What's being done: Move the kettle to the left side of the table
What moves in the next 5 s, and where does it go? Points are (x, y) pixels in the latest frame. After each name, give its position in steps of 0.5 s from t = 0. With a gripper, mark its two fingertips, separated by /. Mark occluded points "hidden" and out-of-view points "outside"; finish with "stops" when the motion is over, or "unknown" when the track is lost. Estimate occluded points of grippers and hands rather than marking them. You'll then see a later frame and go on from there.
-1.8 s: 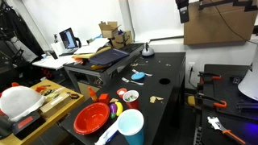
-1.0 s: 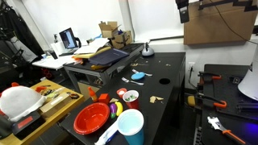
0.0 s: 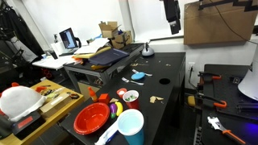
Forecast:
gripper: (177, 31)/(174, 34) (165, 39)/(160, 43) (155, 42)/(148, 45) (148, 42)/(140, 45) (146, 43)/(137, 46) (146, 44)/(136, 46) (147, 43)/(137, 46) (151, 45)/(141, 48) (150, 44)/(140, 46) stops

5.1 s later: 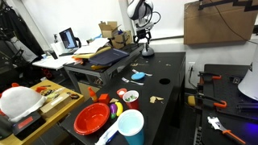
grey kettle with black handle: (148, 50) (148, 50) (148, 50) (148, 50) (148, 50) (148, 50) (148, 50) (149, 51) (153, 52) (156, 53) (153, 55)
gripper: (148, 44)/(139, 47) (148, 44)/(139, 47) (149, 47)/(140, 49) (150, 45)/(141, 48) (150, 45)/(142, 47) (149, 47)/(144, 48) (147, 46)/(146, 47) (148, 45)/(146, 46) (150, 46)/(149, 46) (155, 46)/(153, 47) (152, 47)/(151, 48)

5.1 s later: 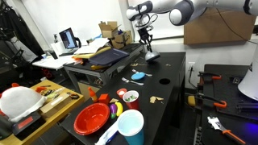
grey kettle with black handle: (152, 56) (143, 58) (135, 57) (129, 58) (123, 60) (118, 66) (112, 73) (107, 79) stops
gripper: (150, 48)/(149, 48) (142, 50)/(140, 51) (135, 49)/(133, 50) (128, 47)/(127, 48) (123, 50)/(122, 51) (120, 53)/(119, 54) (112, 59)/(111, 59) (109, 70)/(108, 71) (108, 71)/(108, 72) (113, 64)/(112, 68) (114, 51)/(112, 57)

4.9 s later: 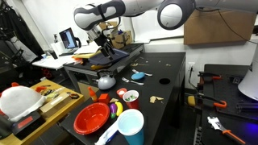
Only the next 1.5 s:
gripper: (114, 55)/(112, 60) (113, 41)/(110, 47) (114, 31)/(109, 36) (115, 26)/(109, 31)

